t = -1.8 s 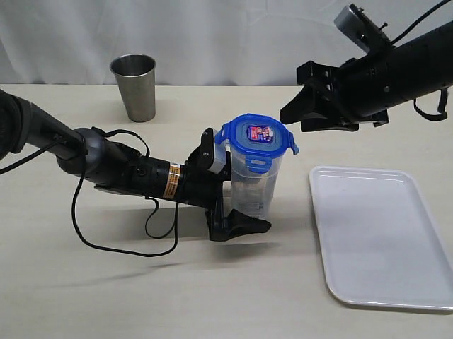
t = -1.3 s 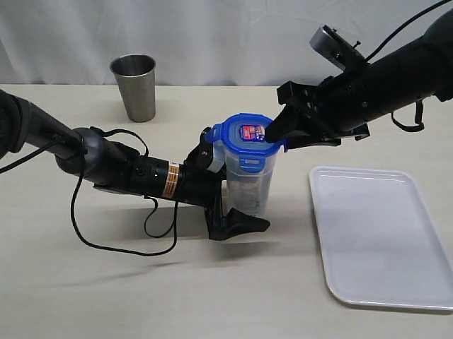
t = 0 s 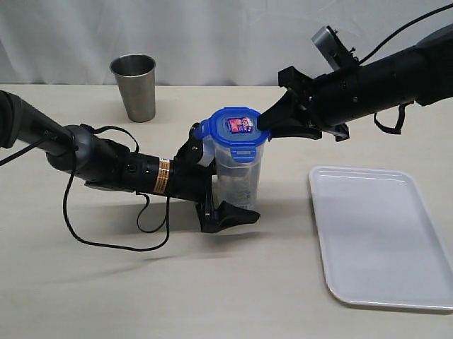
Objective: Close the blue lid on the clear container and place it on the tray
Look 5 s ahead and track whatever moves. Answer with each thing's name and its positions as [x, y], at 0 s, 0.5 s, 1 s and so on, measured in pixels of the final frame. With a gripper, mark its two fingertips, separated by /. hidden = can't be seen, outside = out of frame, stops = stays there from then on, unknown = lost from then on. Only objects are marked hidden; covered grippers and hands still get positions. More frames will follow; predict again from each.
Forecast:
clear container with blue lid: [236, 157] [236, 157] [239, 159] [245, 161] [251, 162] [253, 162] [253, 163] [252, 162] [248, 159] [246, 156] [246, 154]
robot's right gripper: [253, 141]/[264, 149] [249, 142]/[260, 151] [241, 145]/[262, 157] [255, 141]/[281, 147] [265, 130]/[297, 131] [271, 114]/[292, 101] [275, 158]/[277, 131] [275, 163]/[277, 135] [268, 170]/[267, 140] [265, 167]/[264, 139] [264, 164]/[263, 139]

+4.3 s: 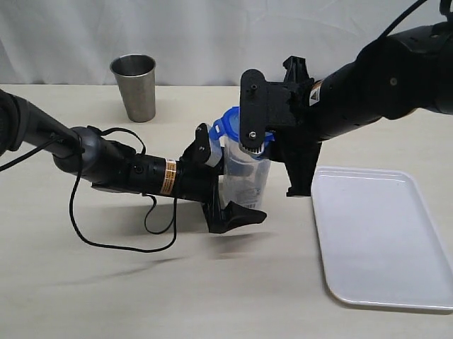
clear container with blue lid: [246, 156] [246, 155] [245, 154] [244, 153] [243, 153] [243, 153] [242, 153] [241, 154] [239, 155] [246, 165] [252, 172]
robot's left gripper: [257, 174]/[269, 222] [256, 172]/[268, 219] [257, 171]/[269, 218] [258, 164]/[272, 210] [254, 148]/[268, 193] [254, 147]/[268, 192] [254, 150]/[265, 181] [254, 151]/[266, 182] [253, 152]/[264, 183] [263, 163]/[270, 197] [268, 165]/[268, 209]
robot's right gripper: [266, 168]/[265, 140] [264, 164]/[263, 139] [264, 164]/[263, 138] [264, 164]/[263, 139] [263, 164]/[262, 139] [263, 164]/[262, 139] [262, 164]/[262, 139] [261, 167]/[261, 136] [240, 164]/[240, 137] [245, 158]/[252, 123] [258, 115]/[278, 88]

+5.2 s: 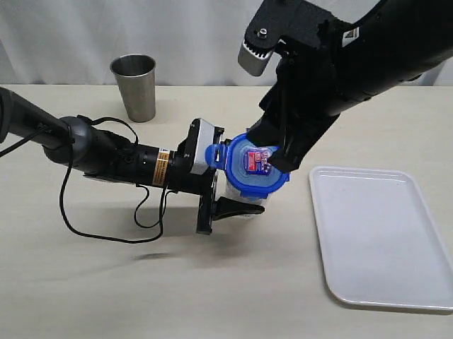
clear container with blue lid: [253, 173] [254, 181] [253, 180] [253, 180] [251, 182] [250, 185] [256, 186] [259, 171] [258, 167] [256, 164] [254, 161]
robot's left gripper: [268, 166]/[265, 211] [268, 171]/[261, 218] [268, 172]/[260, 220] [268, 172]/[260, 220] [268, 173]/[260, 220] [268, 176]/[258, 224] [266, 173]/[255, 221] [258, 164]/[257, 207] [258, 164]/[259, 205] [257, 160]/[260, 200] [254, 156]/[259, 196]
robot's right gripper: [252, 142]/[266, 111] [243, 155]/[255, 130] [245, 148]/[255, 130] [256, 156]/[266, 131] [264, 173]/[270, 151] [257, 184]/[264, 163] [270, 192]/[275, 175] [287, 143]/[297, 132] [264, 102]/[285, 98] [251, 143]/[277, 141] [247, 143]/[273, 136]

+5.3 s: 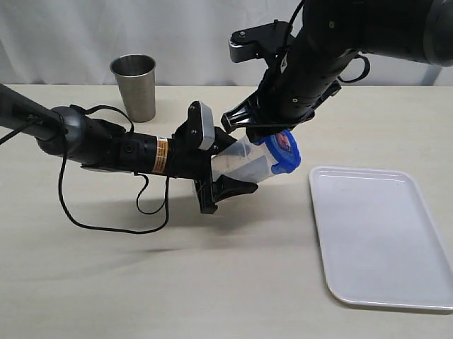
clear container with blue lid: [253, 160] [251, 158] [278, 164] [301, 168] [315, 162] [329, 157] [386, 166] [404, 134] [411, 186] [412, 189] [413, 192]
robot's left gripper: [253, 156]/[259, 194] [252, 153]/[259, 191] [254, 157]/[260, 195] [306, 150]/[304, 196] [346, 127]/[314, 163] [349, 131]/[310, 158] [396, 134]/[384, 188] [417, 128]/[447, 164] [407, 179]/[437, 208] [411, 182]/[439, 213] [414, 185]/[441, 218]
robot's right gripper: [249, 147]/[275, 138] [246, 137]/[271, 127] [268, 41]/[289, 34] outside outside outside outside outside outside [433, 117]/[437, 116] [428, 148]/[431, 148]

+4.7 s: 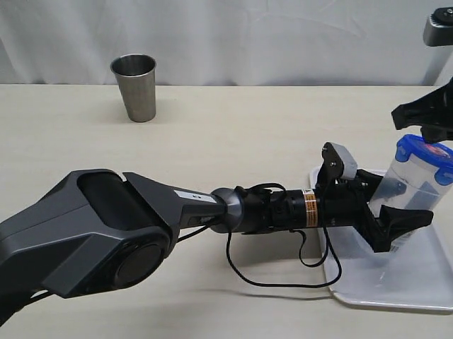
clear container with blue lid: [413, 191] [413, 194] [402, 192] [401, 189] stops
robot's left gripper: [413, 185]/[441, 217] [415, 185]/[442, 218] [403, 184]/[425, 219] [388, 186]/[413, 229] [373, 187]/[388, 234] [364, 188]/[374, 234] [359, 190]/[361, 232] [328, 162]/[328, 163] [300, 114]/[301, 115] [203, 100]/[205, 101] [164, 71]/[167, 72]
robot's right gripper: [430, 137]/[434, 136] [418, 147]/[421, 147] [403, 148]/[406, 148] [403, 149]/[406, 149] [404, 151]/[407, 151] [404, 151]/[407, 151] [404, 151]/[407, 151] [404, 151]/[407, 151] [404, 150]/[407, 149] [398, 127]/[402, 127] outside

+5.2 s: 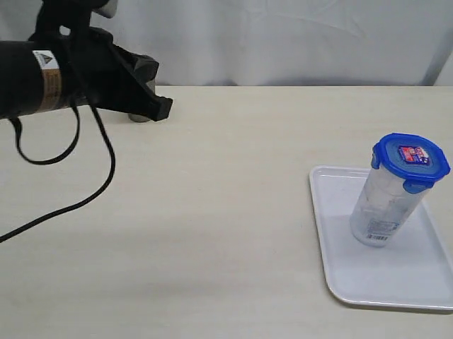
robot's left gripper: [155, 68]/[158, 69] [148, 52]/[150, 53] [146, 51]/[149, 52] [123, 45]/[126, 46] [65, 63]/[68, 65] outside outside outside outside stops

